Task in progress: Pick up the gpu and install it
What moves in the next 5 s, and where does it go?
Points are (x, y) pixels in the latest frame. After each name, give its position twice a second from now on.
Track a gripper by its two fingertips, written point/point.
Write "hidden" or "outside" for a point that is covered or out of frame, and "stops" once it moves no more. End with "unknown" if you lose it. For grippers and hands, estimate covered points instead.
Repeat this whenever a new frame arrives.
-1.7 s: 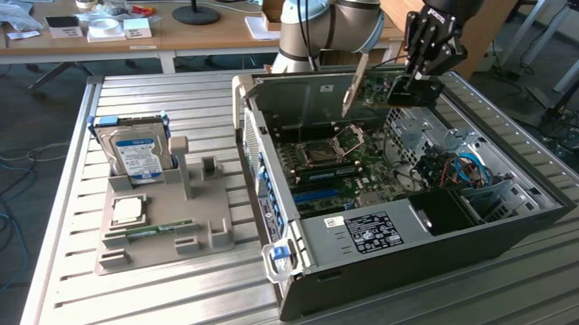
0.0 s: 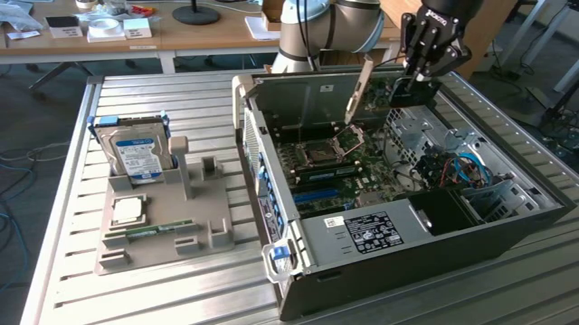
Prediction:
green graphics card with black cooler: (394, 92) (392, 94) (389, 95) (387, 97) (386, 97) (385, 97) (383, 97) (383, 98) (383, 99) stops
gripper: (405, 83)/(411, 89) (404, 84)/(410, 90) (399, 86)/(404, 92) (395, 87)/(401, 93) (395, 87)/(401, 93) (394, 87)/(400, 93) (393, 88)/(398, 94) (393, 89)/(399, 95) (394, 89)/(399, 96) stops

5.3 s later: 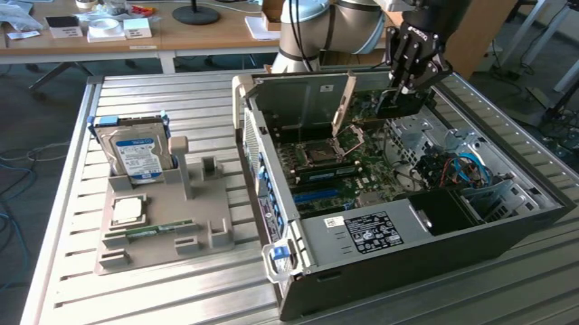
green graphics card with black cooler: (382, 106) (382, 106) (382, 106) (382, 107) (382, 109) (381, 111) (380, 115) (380, 115) (380, 115) stops
gripper: (391, 95)/(397, 101) (391, 95)/(397, 101) (391, 95)/(396, 101) (391, 96)/(397, 102) (392, 97)/(397, 103) (390, 101)/(396, 107) (389, 104)/(394, 110) (389, 104)/(394, 111) (389, 105)/(394, 112) stops

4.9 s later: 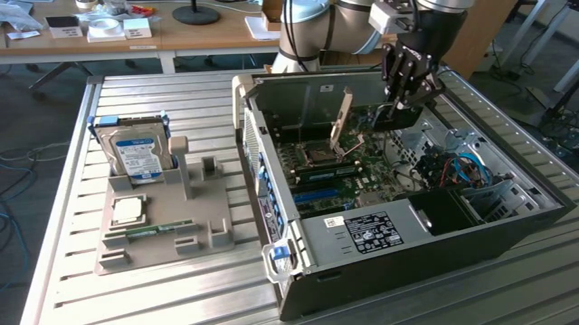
green graphics card with black cooler: (378, 119) (378, 120) (377, 121) (377, 122) (374, 123) (374, 125) (374, 128) (373, 130) (371, 134) stops
gripper: (387, 109)/(392, 115) (387, 109)/(392, 116) (386, 111)/(391, 118) (386, 112)/(391, 118) (383, 113)/(388, 119) (383, 114)/(388, 120) (384, 117)/(389, 123) (381, 121)/(386, 127) (381, 122)/(386, 129) stops

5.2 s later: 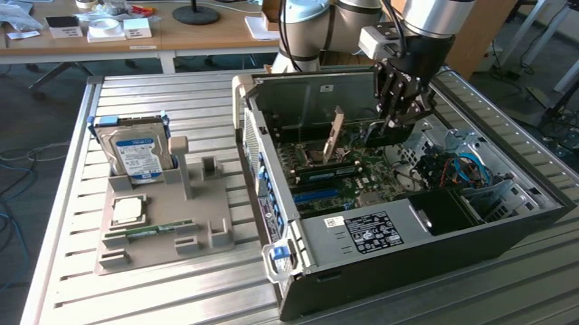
green graphics card with black cooler: (371, 136) (370, 136) (369, 136) (368, 136) (367, 136) (367, 136) (366, 136) (365, 136) (363, 137) (361, 139) (359, 140)
gripper: (380, 125)/(384, 132) (378, 125)/(383, 132) (378, 125)/(383, 132) (377, 126)/(382, 132) (377, 126)/(381, 132) (377, 126)/(381, 132) (375, 126)/(380, 132) (375, 126)/(380, 133) (373, 127)/(378, 134) (370, 129)/(374, 136) (368, 130)/(373, 136)

